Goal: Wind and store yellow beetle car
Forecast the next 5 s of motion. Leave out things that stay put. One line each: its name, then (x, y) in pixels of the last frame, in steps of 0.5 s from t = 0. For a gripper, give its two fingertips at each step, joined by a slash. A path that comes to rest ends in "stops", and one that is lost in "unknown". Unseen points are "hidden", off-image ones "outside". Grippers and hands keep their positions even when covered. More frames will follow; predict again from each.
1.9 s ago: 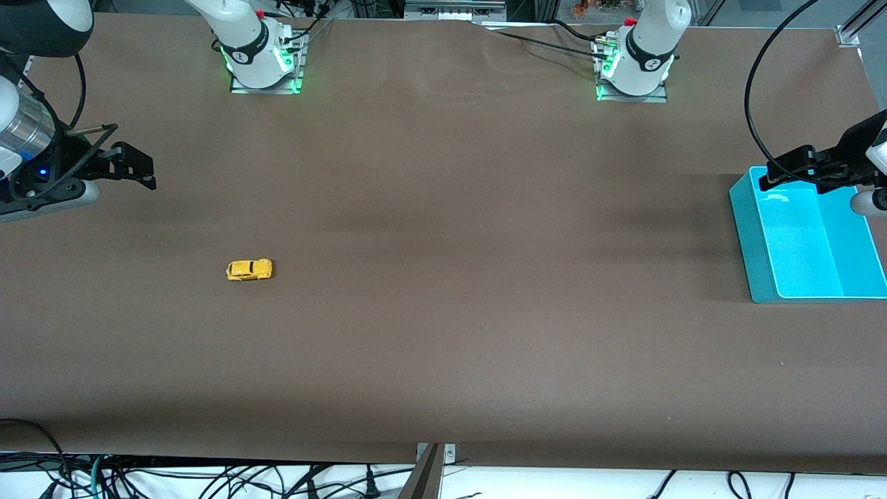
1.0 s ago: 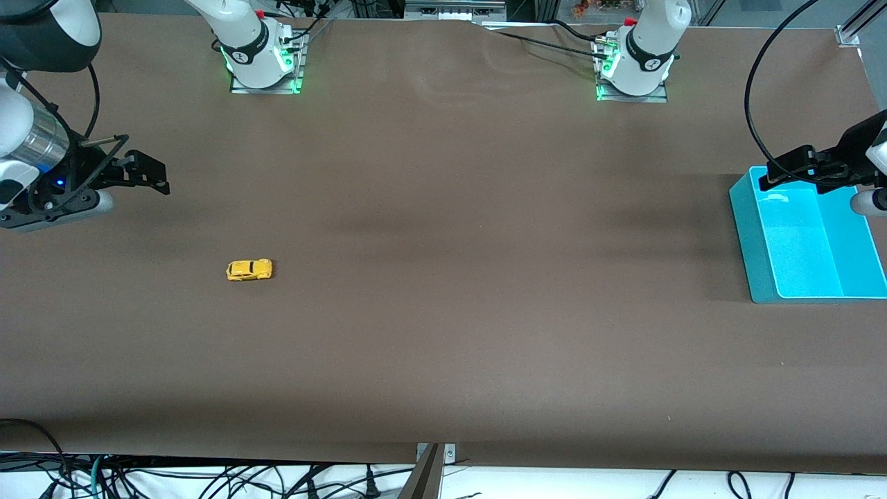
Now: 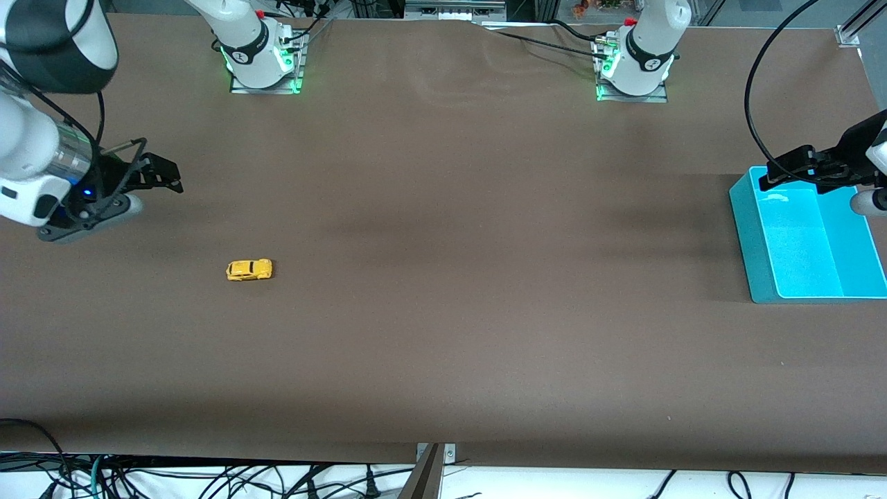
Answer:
yellow toy beetle car: (249, 270) (249, 270) (249, 270) (249, 270) (249, 270) (249, 270) (249, 269) (253, 269) (258, 263) (262, 255) (267, 250)
robot's left gripper: (767, 181)/(818, 185) (767, 181)/(818, 185) (767, 181)/(818, 185) (767, 181)/(818, 185) (767, 181)/(819, 185) (765, 183)/(817, 187) (766, 186)/(817, 188) (760, 187)/(811, 190) (756, 190)/(806, 193) (731, 198)/(779, 202) (712, 208)/(756, 226)
robot's right gripper: (129, 207)/(177, 188) (162, 234)/(197, 200) (200, 258)/(219, 219) (235, 277)/(242, 241) (243, 283)/(247, 249) (244, 283)/(247, 252) (245, 280)/(248, 255) (247, 276)/(249, 261) (252, 271)/(253, 255) (249, 254)/(249, 238) (266, 259)/(266, 244)

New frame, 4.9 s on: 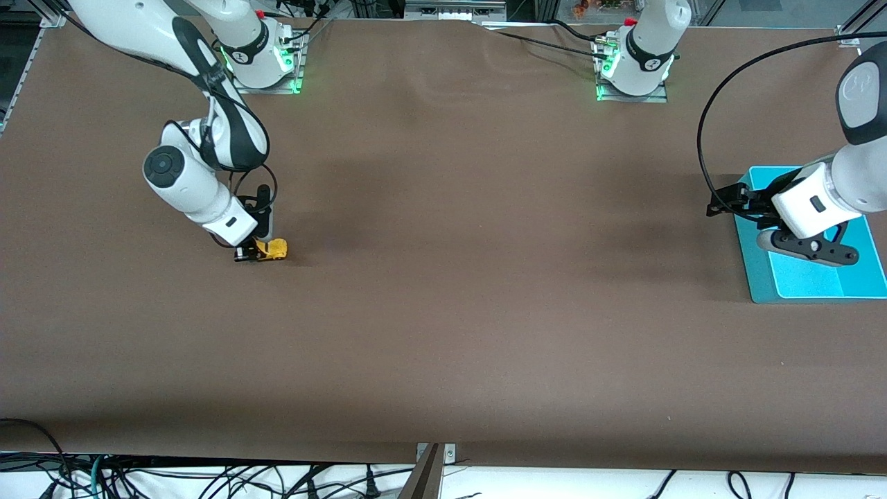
yellow toy beetle car: (266, 249) (268, 252) (246, 253) (217, 254) (199, 255) (199, 255) (198, 254) (205, 254) (314, 247) (448, 239) (593, 231)
robot's left gripper: (713, 208)/(758, 221) (705, 206)/(740, 237) (699, 206)/(724, 244) (703, 209)/(718, 251) (705, 207)/(717, 251) (701, 205)/(710, 248) (699, 205)/(708, 248) (697, 205)/(705, 248) (696, 205)/(705, 248) (686, 204)/(695, 245) (678, 200)/(683, 239)
robot's right gripper: (262, 257)/(262, 242) (266, 259)/(267, 245) (249, 261)/(250, 247) (213, 263)/(214, 249) (194, 262)/(194, 248) (193, 262)/(194, 248) (194, 264)/(196, 245) (197, 267)/(199, 239) (191, 275)/(194, 242) (188, 280)/(191, 246) (156, 281)/(164, 243)

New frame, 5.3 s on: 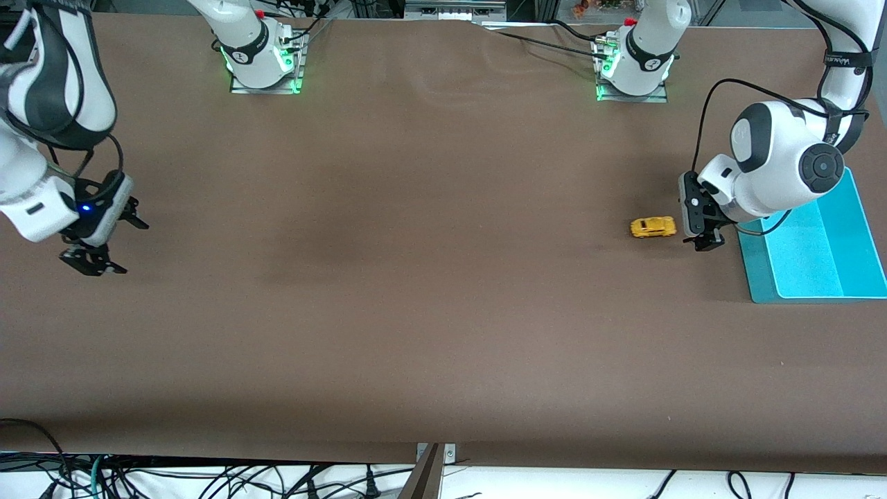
yellow toy beetle car: (654, 226) (690, 225) (693, 225) (693, 223) (693, 222) (708, 222) (735, 221) (778, 223) (784, 234) (780, 237) (777, 237)
robot's left gripper: (683, 201)/(687, 238) (687, 201)/(693, 236) (699, 197)/(706, 231) (692, 201)/(699, 234) (691, 207)/(697, 233) (698, 215)/(702, 231) (739, 213)/(744, 231) (798, 214)/(801, 232) (778, 228)/(780, 245) (774, 230)/(775, 248) (787, 221)/(790, 257)
robot's right gripper: (123, 271)/(143, 230) (84, 242)/(127, 206) (68, 190)/(121, 175) (63, 164)/(115, 159) (53, 158)/(106, 155) (55, 158)/(109, 155) (70, 159)/(126, 154) stops

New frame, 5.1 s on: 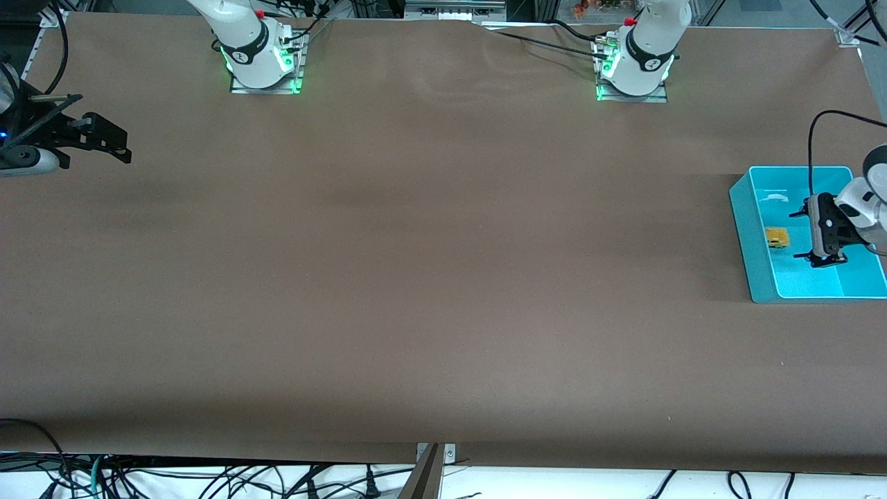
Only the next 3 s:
robot's left gripper: (792, 218)/(796, 254) (781, 194)/(794, 236) (713, 186)/(744, 225) (696, 179)/(744, 195) (735, 164)/(786, 170) (743, 161)/(794, 166) (732, 160)/(783, 166)

